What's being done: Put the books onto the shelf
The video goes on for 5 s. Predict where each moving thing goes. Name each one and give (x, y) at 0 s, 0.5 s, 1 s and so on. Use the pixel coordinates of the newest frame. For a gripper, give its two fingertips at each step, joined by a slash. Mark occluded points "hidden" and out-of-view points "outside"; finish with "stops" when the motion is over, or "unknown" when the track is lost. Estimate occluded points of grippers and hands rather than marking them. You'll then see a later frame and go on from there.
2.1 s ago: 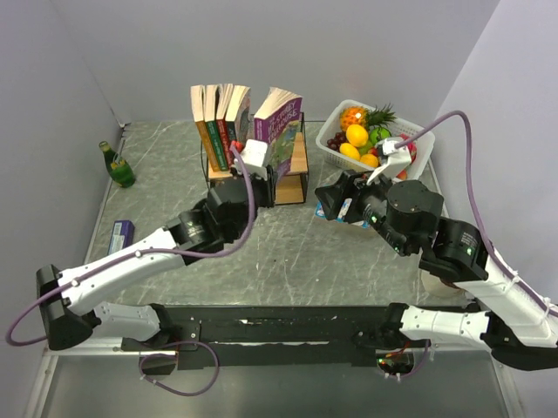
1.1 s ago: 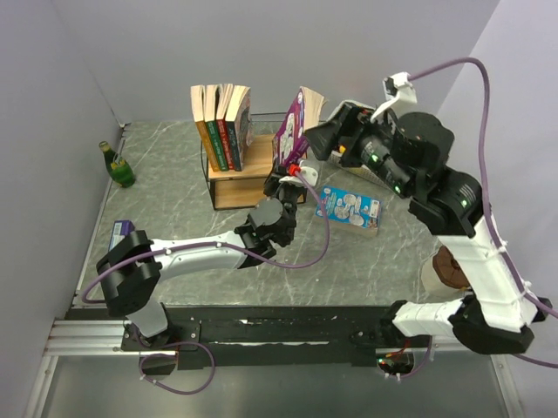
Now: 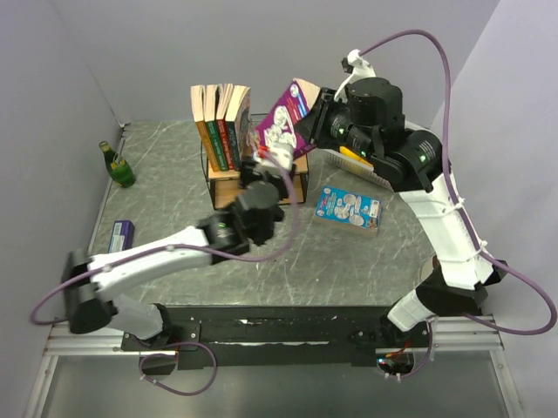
purple paperback book: (287, 120) (311, 121) (294, 122) (288, 125) (280, 125) (271, 125) (267, 125) stops
robot's left gripper: (253, 159)/(278, 163) (141, 132)/(164, 113) (143, 150)/(151, 137) (155, 147)/(160, 136) (170, 156)/(174, 146) (178, 157)/(182, 148) (179, 156)/(183, 147) (179, 156)/(183, 147) (179, 157)/(183, 147) (184, 159)/(188, 150) (197, 159)/(201, 151)
robot's right gripper: (299, 124)/(308, 125) (315, 120)/(324, 120) (297, 118)/(306, 118) (288, 122)/(296, 122) (276, 118)/(284, 118) (268, 119)/(278, 118) (251, 115)/(274, 113) (261, 120)/(286, 118) (301, 122)/(301, 122) (285, 142)/(285, 142) (272, 141)/(272, 141)

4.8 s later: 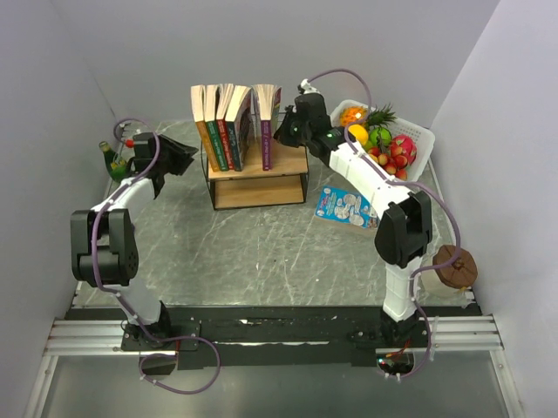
purple paperback book: (267, 125) (260, 125) (249, 125) stops
robot's right gripper: (276, 136)/(276, 136) (265, 144)/(265, 144) (256, 141)/(256, 141) (258, 140)/(258, 140) (264, 128)/(264, 128) (257, 127)/(257, 127) (256, 126)/(256, 126) (252, 119)/(252, 119) (249, 118)/(249, 118) (255, 125)/(255, 125) (260, 127)/(260, 127)

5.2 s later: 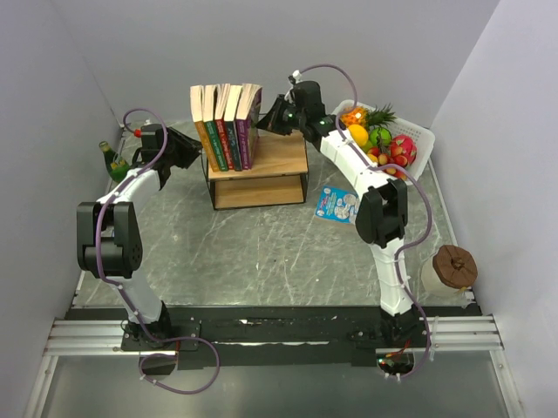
robot's left gripper: (199, 153)/(204, 145) (200, 151)/(205, 143) (202, 153)/(207, 145) (201, 154)/(206, 146) (198, 148)/(203, 139) (191, 141)/(196, 133) (188, 139)/(193, 131) (184, 138)/(189, 129) (162, 155)/(172, 137) (150, 184)/(162, 161) (164, 192)/(175, 172)
robot's right gripper: (258, 126)/(258, 126) (254, 129)/(254, 129) (250, 132)/(250, 132) (253, 140)/(253, 140) (252, 119)/(252, 119) (246, 112)/(246, 112) (247, 116)/(247, 116) (259, 119)/(259, 119) (291, 145)/(296, 146) (298, 194)/(314, 194) (283, 199)/(283, 199)

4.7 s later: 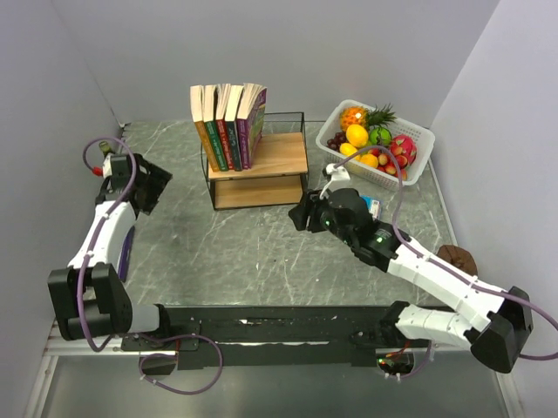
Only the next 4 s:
robot's left gripper: (156, 200)/(169, 178) (168, 193)/(178, 175) (173, 177)/(181, 163) (173, 174)/(181, 160) (173, 174)/(181, 160) (174, 174)/(181, 160) (174, 174)/(181, 160) (175, 178)/(182, 164) (163, 185)/(174, 164)
robot's right gripper: (290, 211)/(306, 209) (268, 187)/(268, 187) (247, 174)/(247, 174) (239, 173)/(239, 173) (236, 168)/(236, 168) (237, 165)/(237, 165) (243, 177)/(243, 177) (271, 152)/(271, 152) (297, 159)/(312, 159)

